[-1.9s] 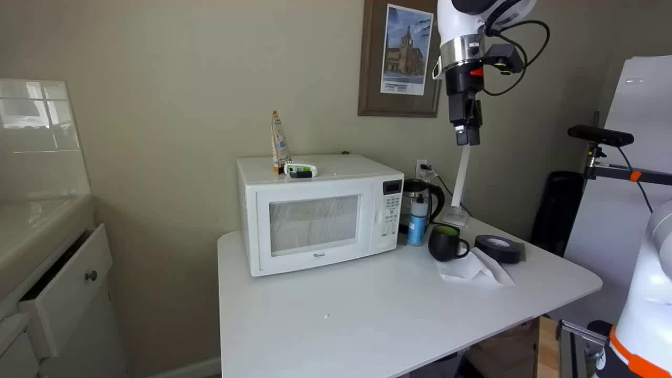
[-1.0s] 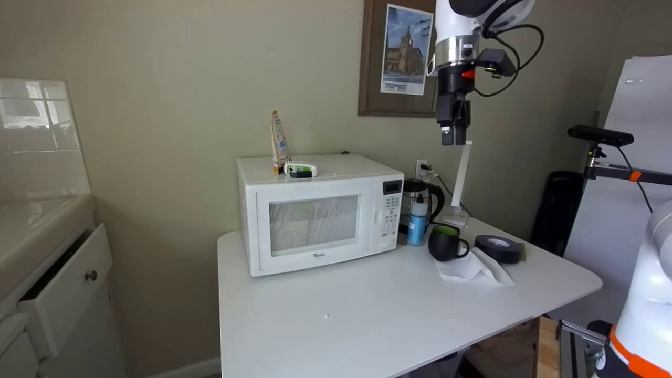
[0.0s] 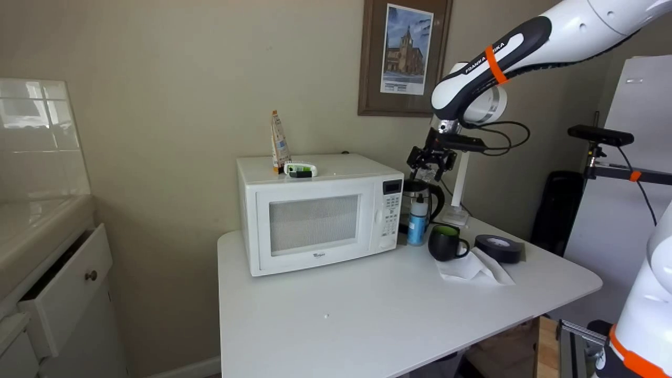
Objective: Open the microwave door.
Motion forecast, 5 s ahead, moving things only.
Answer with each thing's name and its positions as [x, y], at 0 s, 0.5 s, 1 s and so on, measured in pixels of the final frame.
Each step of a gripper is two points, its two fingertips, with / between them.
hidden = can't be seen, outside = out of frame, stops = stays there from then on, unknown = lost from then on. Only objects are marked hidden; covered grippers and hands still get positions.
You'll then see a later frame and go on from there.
gripper: [436, 180]/[413, 179] [433, 188]/[410, 187] [435, 200]/[412, 198] [439, 211]/[419, 210] [427, 231]/[408, 229] [426, 245]/[405, 245] [417, 239]/[397, 238] [405, 242]/[386, 241] [405, 260]/[386, 261] [395, 253]/[383, 253] [387, 246]/[386, 246]

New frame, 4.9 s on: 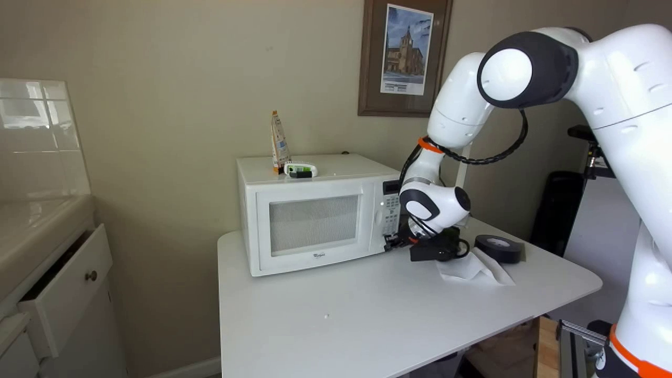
gripper: [387, 248]/[385, 248] [388, 242]/[387, 242] [389, 254]/[389, 254] [388, 249]/[387, 249] [387, 249]/[387, 249] [387, 248]/[387, 248] [386, 246]/[386, 246] [390, 252]/[389, 252] [423, 266]/[423, 266] [453, 261]/[453, 262] [460, 223]/[460, 223]

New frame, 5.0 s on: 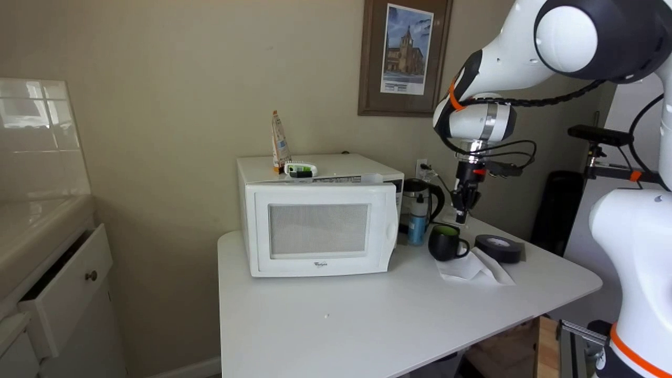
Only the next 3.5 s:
white microwave door: [321, 230] [322, 231] [322, 232] [322, 236] [322, 240] [319, 247] [311, 257] [306, 264]
gripper: [460, 223]/[460, 223] [416, 198]/[416, 198] [394, 183]/[393, 183] [384, 189]/[384, 189] [383, 206]/[383, 206] [388, 202]/[388, 202] [403, 186]/[399, 184] [426, 180]/[412, 180]

